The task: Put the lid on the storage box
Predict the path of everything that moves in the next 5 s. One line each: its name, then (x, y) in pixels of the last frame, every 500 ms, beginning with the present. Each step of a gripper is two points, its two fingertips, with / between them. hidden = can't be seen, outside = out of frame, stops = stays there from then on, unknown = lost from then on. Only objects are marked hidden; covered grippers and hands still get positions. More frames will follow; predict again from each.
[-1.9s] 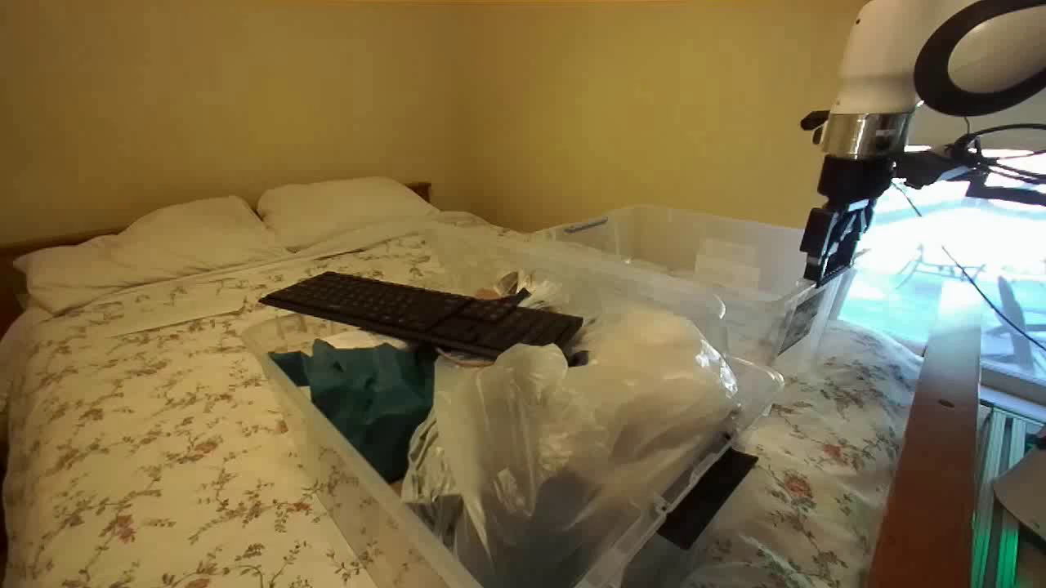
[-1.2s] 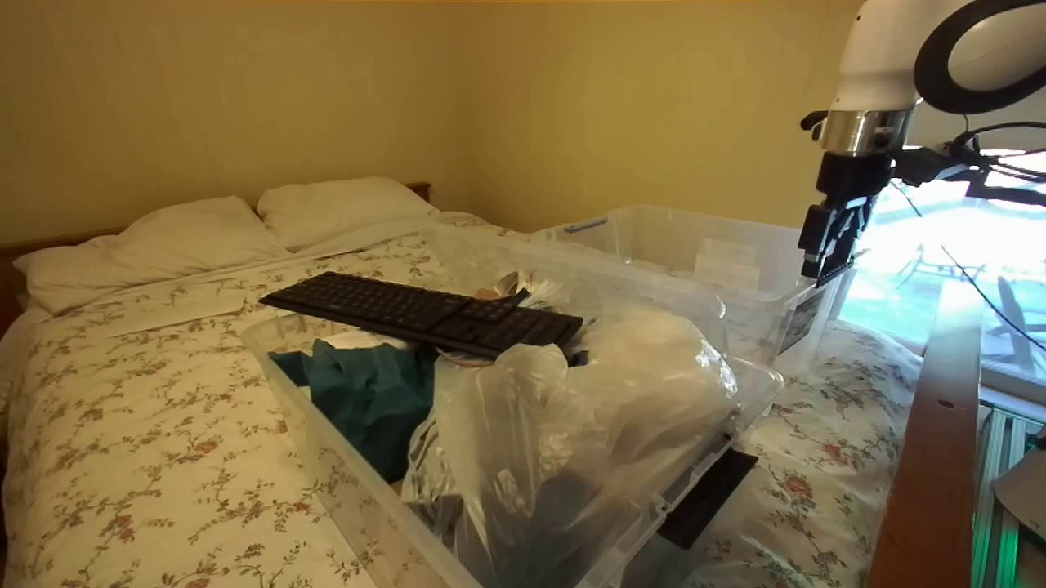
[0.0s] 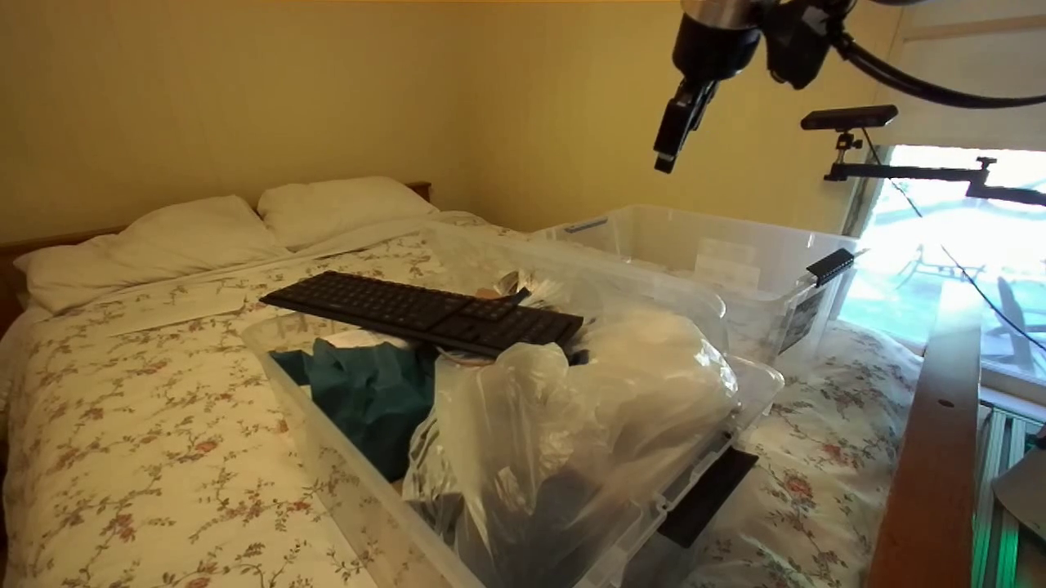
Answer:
clear plastic lid: (562, 335) (562, 335) (562, 335) (562, 335) (564, 330) (565, 325) (567, 320) (573, 224) (597, 157) (622, 92) (650, 33)
gripper: (687, 127)/(662, 166) (645, 145)/(626, 185) (614, 175)/(598, 219) (546, 196)/(528, 240) (532, 229)/(516, 271) (540, 254)/(532, 273) (542, 242)/(536, 252) (551, 140)/(544, 149) (565, 20)/(558, 29) outside/(556, 5) outside

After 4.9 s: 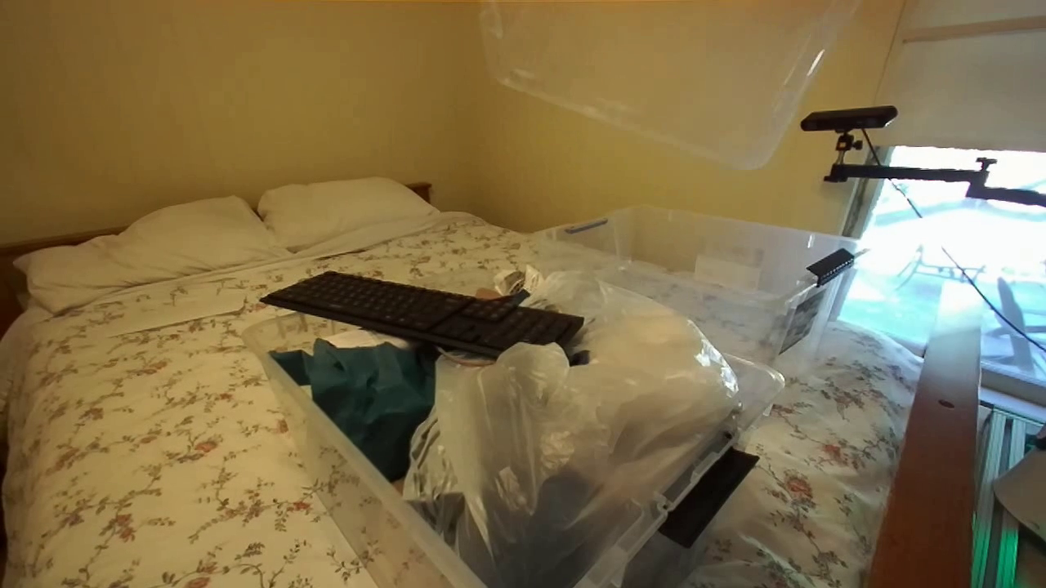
clear plastic lid: (644, 36) (688, 17) (707, 28) (691, 84) (685, 117) (683, 137) (686, 180) (696, 193) (708, 199) (708, 211) (714, 196)
gripper: outside outside outside (625, 25)/(620, 41) (618, 65)/(613, 80) (613, 82)/(608, 97) (611, 127)/(608, 141) (633, 139)/(630, 153) (649, 162)/(646, 176) (650, 181)/(647, 194) (667, 150)/(663, 165)

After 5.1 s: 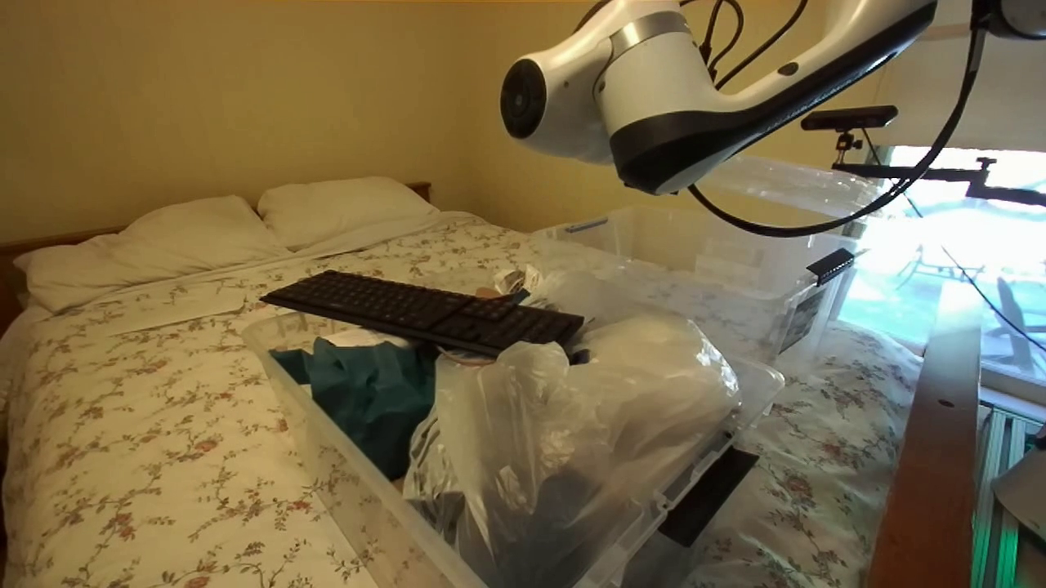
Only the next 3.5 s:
clear plastic lid: (716, 191) (705, 216) (695, 242) (686, 245) stops
gripper: (673, 139)/(668, 154) (650, 160)/(647, 174) (634, 185)/(633, 199) (626, 197)/(626, 210) (614, 224)/(613, 236) (613, 220)/(611, 232) (607, 215)/(603, 239) (612, 168)/(601, 216)

